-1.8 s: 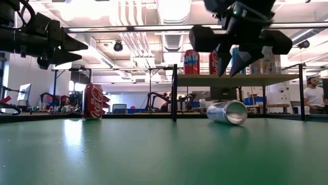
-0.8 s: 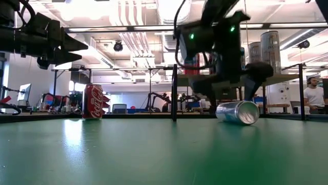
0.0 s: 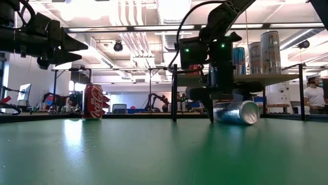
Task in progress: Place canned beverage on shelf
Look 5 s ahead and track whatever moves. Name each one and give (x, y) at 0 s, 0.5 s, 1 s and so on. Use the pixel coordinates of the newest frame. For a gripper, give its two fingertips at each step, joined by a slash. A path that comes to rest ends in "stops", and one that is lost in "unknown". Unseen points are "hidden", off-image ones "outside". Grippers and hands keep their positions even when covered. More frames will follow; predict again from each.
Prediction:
blue and silver Red Bull can: (236, 113) (226, 99) (216, 88) (209, 93) (210, 94) (214, 94) (217, 93) (217, 93) (218, 93) (219, 93) (220, 89)
robot's right gripper: (203, 136)/(225, 135) (197, 121)/(213, 122) (191, 88)/(205, 90) (186, 96)/(201, 99) (187, 95)/(202, 97) (183, 99)/(208, 102) (192, 88)/(219, 95) (196, 80)/(224, 92) (193, 91)/(222, 99) (198, 94)/(218, 99) (202, 91)/(211, 92)

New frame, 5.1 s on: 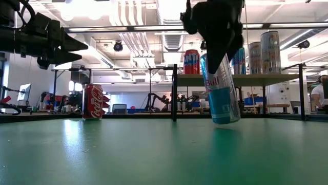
blue and silver Red Bull can: (220, 88) (212, 87) (204, 86) (196, 83) (194, 85) (192, 87) (183, 97) (174, 110) (178, 113) (185, 113) (187, 110)
robot's right gripper: (202, 89)/(208, 90) (187, 72)/(180, 75) (204, 76)/(179, 78) (191, 79)/(172, 83) (196, 80)/(170, 84) (191, 83)/(175, 89) (183, 82)/(205, 95) (177, 78)/(216, 92) (169, 83)/(198, 86) (159, 118)/(183, 119) (155, 132)/(177, 131)

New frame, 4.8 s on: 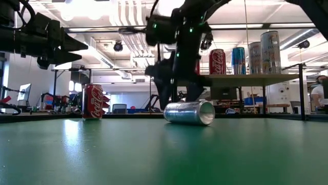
blue and silver Red Bull can: (190, 113) (183, 106) (177, 99) (161, 81) (147, 94) (144, 94) (141, 94) (142, 94) (147, 94) stops
robot's right gripper: (154, 119)/(177, 120) (154, 135)/(166, 135) (145, 102)/(159, 102) (136, 69)/(155, 72) (128, 73)/(143, 75) (127, 72)/(137, 74) (121, 72)/(128, 73) (118, 71)/(128, 72) (113, 69)/(135, 71) (113, 61)/(141, 64) (129, 46)/(153, 56)

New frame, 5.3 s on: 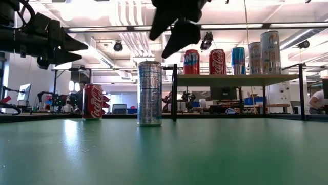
blue and silver Red Bull can: (150, 94) (150, 94) (150, 94) (150, 94) (150, 94) (150, 94) (156, 92) (170, 87) (195, 81) (211, 81) (229, 88)
robot's right gripper: (146, 53)/(157, 67) (152, 63)/(154, 69) (151, 63)/(148, 65) (144, 63)/(142, 65) (141, 75)/(140, 76) (142, 78)/(141, 80) (140, 78)/(143, 81) (155, 79)/(170, 83) (182, 71)/(201, 74) (199, 77)/(220, 79) (213, 84)/(236, 86)

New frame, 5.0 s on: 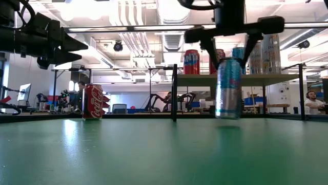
blue and silver Red Bull can: (229, 88) (238, 94) (239, 94) (236, 94) stops
robot's right gripper: (213, 84)/(236, 86) (220, 91)/(243, 91) (217, 92)/(244, 91) (212, 92)/(240, 90) (214, 93)/(241, 89) (215, 92)/(242, 88) (224, 91)/(250, 86) (231, 89)/(257, 84) (226, 86)/(254, 83) (227, 86)/(253, 82) (225, 73)/(253, 77)

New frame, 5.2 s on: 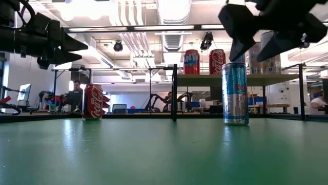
blue and silver Red Bull can: (235, 94) (235, 94) (235, 94) (234, 94) (234, 94) (232, 92) (232, 80) (240, 59) (247, 37) (248, 43) (250, 49)
robot's right gripper: (227, 79)/(252, 81) (228, 77)/(248, 82) (228, 86)/(245, 91) (220, 89)/(238, 93) (211, 95)/(231, 99) (213, 105)/(226, 107) (209, 77)/(225, 81) (221, 46)/(235, 51) (234, 49)/(248, 52) (238, 56)/(253, 58) (240, 62)/(255, 62)

